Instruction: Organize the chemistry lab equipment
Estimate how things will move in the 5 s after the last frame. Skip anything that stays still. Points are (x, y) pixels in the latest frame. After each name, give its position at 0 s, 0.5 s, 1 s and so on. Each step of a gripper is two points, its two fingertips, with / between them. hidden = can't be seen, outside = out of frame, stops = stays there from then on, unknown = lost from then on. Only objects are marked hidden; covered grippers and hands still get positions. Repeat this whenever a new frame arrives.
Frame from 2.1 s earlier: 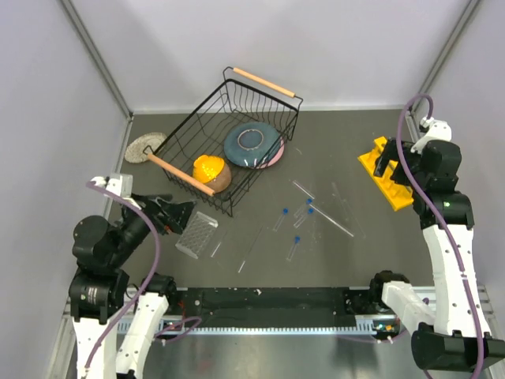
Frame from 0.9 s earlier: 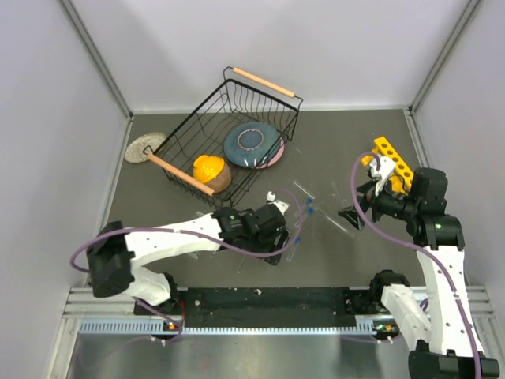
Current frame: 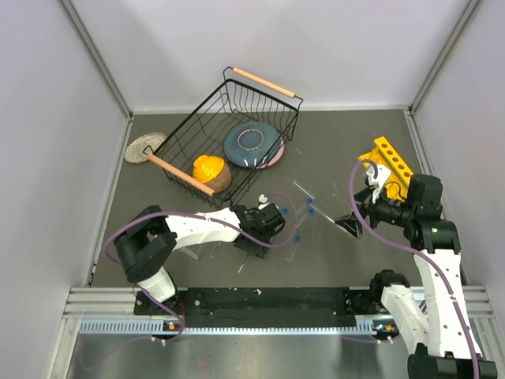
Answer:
long glass test tube: (250, 250) (269, 233) (291, 214) (313, 203) (319, 207) (322, 209) (331, 202) (363, 164) (392, 123) (397, 119) (393, 125)
robot's left gripper: (246, 249)/(259, 255) (252, 251)/(256, 253) (281, 225)/(285, 227) (310, 206)/(314, 208) (320, 209)/(323, 211) (322, 210)/(325, 213) (315, 204)/(331, 213) (266, 191)/(287, 200) (241, 212)/(264, 221) (239, 214)/(262, 222) (238, 218)/(260, 225)
robot's right gripper: (336, 218)/(351, 198) (335, 219)/(350, 199) (333, 211)/(347, 198) (325, 193)/(335, 193) (322, 190)/(332, 188) (326, 182)/(329, 182) (327, 181)/(328, 181) (371, 140)/(374, 140) (392, 106)/(395, 106) (399, 99)/(402, 99) (395, 107)/(397, 106)

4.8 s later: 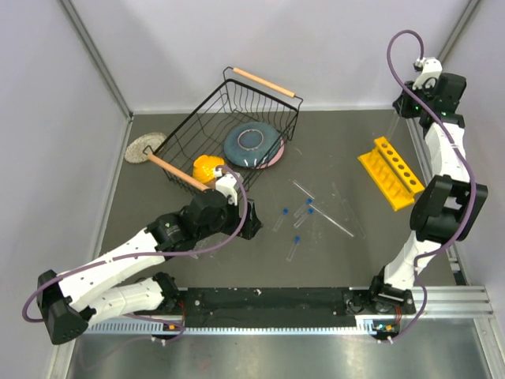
long glass test tube: (395, 122) (391, 131) (387, 138) stops
long glass test tube: (223, 238) (223, 238) (223, 238) (223, 238) (223, 238) (223, 238) (223, 238) (223, 238) (223, 238) (230, 240) (246, 241)
robot's left gripper: (239, 217)/(261, 224) (238, 218)/(260, 225) (236, 220)/(258, 227) (232, 228)/(255, 236) (234, 231)/(255, 240) (229, 233)/(248, 241) (217, 245)/(231, 250) (214, 245)/(228, 250) (211, 244)/(227, 250) (219, 246)/(230, 250) (240, 252)/(245, 254)
robot's right gripper: (396, 104)/(399, 103) (391, 116)/(394, 116) (386, 123)/(389, 123) (385, 131)/(392, 130) (390, 124)/(404, 121) (378, 144)/(390, 139) (368, 166)/(379, 161) (365, 171)/(376, 166) stops

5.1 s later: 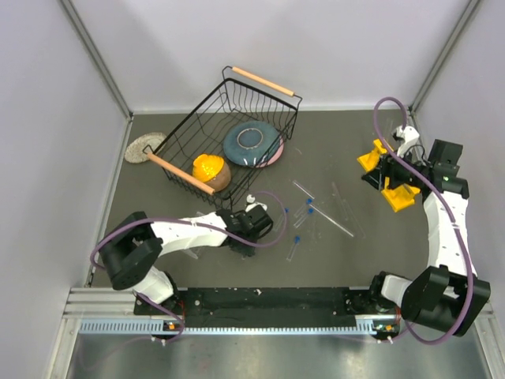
long glass test tube: (250, 241) (264, 235) (306, 196) (313, 196) (328, 190) (380, 152) (404, 132) (403, 133) (402, 135) (400, 136) (398, 139)
robot's left gripper: (244, 251)/(249, 253) (256, 245)/(261, 247) (294, 218)/(298, 220) (307, 218)/(311, 221) (296, 210)/(313, 219) (248, 194)/(271, 199) (244, 200)/(267, 205) stops
robot's right gripper: (363, 176)/(374, 170) (340, 198)/(348, 192) (325, 193)/(335, 194) (319, 179)/(326, 183) (326, 168)/(327, 169) (386, 133)/(388, 134) (411, 112)/(414, 112) (408, 116)/(411, 117) (407, 118)/(409, 118) (401, 125)/(403, 125) (396, 131)/(399, 131)

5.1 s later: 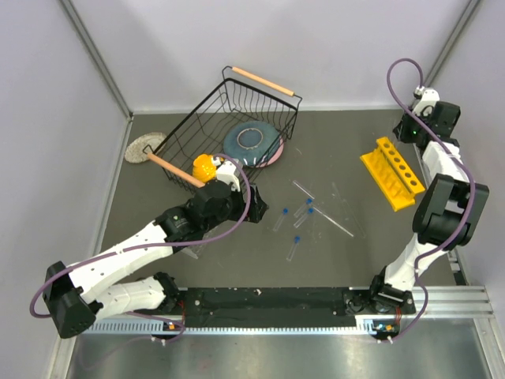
robot's right gripper: (395, 131)/(398, 131) (394, 130)/(397, 130) (392, 133)/(397, 133) (384, 129)/(404, 126) (381, 119)/(399, 112) (381, 125)/(388, 122) (382, 124)/(384, 123) (382, 123)/(384, 122) (383, 124)/(386, 123) (387, 125)/(389, 124) (388, 125)/(390, 124)

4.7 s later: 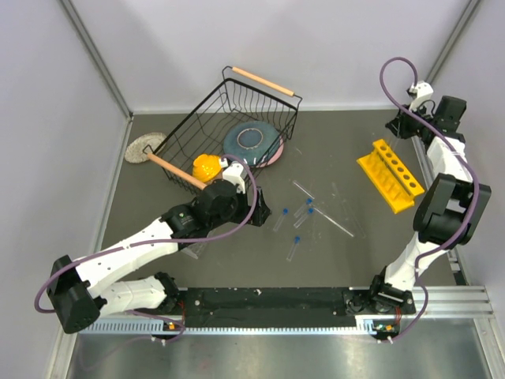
robot's right gripper: (388, 125)/(390, 124) (388, 125)/(391, 124) (385, 124)/(397, 120) (390, 129)/(409, 121) (402, 134)/(415, 129) (396, 137)/(405, 134) (393, 136)/(399, 134) (393, 135)/(395, 134) (392, 139)/(393, 138) stops

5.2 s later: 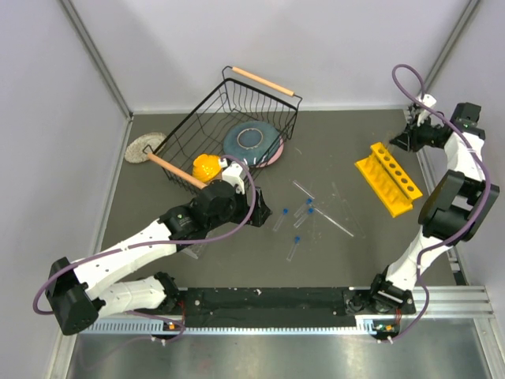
long glass test tube: (331, 220) (331, 220) (331, 220) (331, 220) (331, 220) (331, 220) (332, 219) (337, 210) (345, 191) (370, 171) (348, 166)
robot's left gripper: (248, 206)/(270, 211) (248, 206)/(270, 211) (248, 206)/(270, 211) (247, 200)/(271, 205) (242, 193)/(264, 195) (237, 204)/(259, 204) (236, 206)/(258, 206) (236, 208)/(257, 208) (239, 207)/(260, 208) (271, 194)/(291, 200) (317, 175)/(337, 183)
robot's right gripper: (390, 141)/(391, 140) (390, 143)/(393, 141) (389, 148)/(402, 139) (391, 138)/(410, 125) (325, 212)/(333, 201) (323, 223)/(331, 213) (327, 219)/(331, 214) (327, 218)/(329, 217) (340, 190)/(341, 189) (369, 157)/(371, 156) (343, 161)/(345, 161)

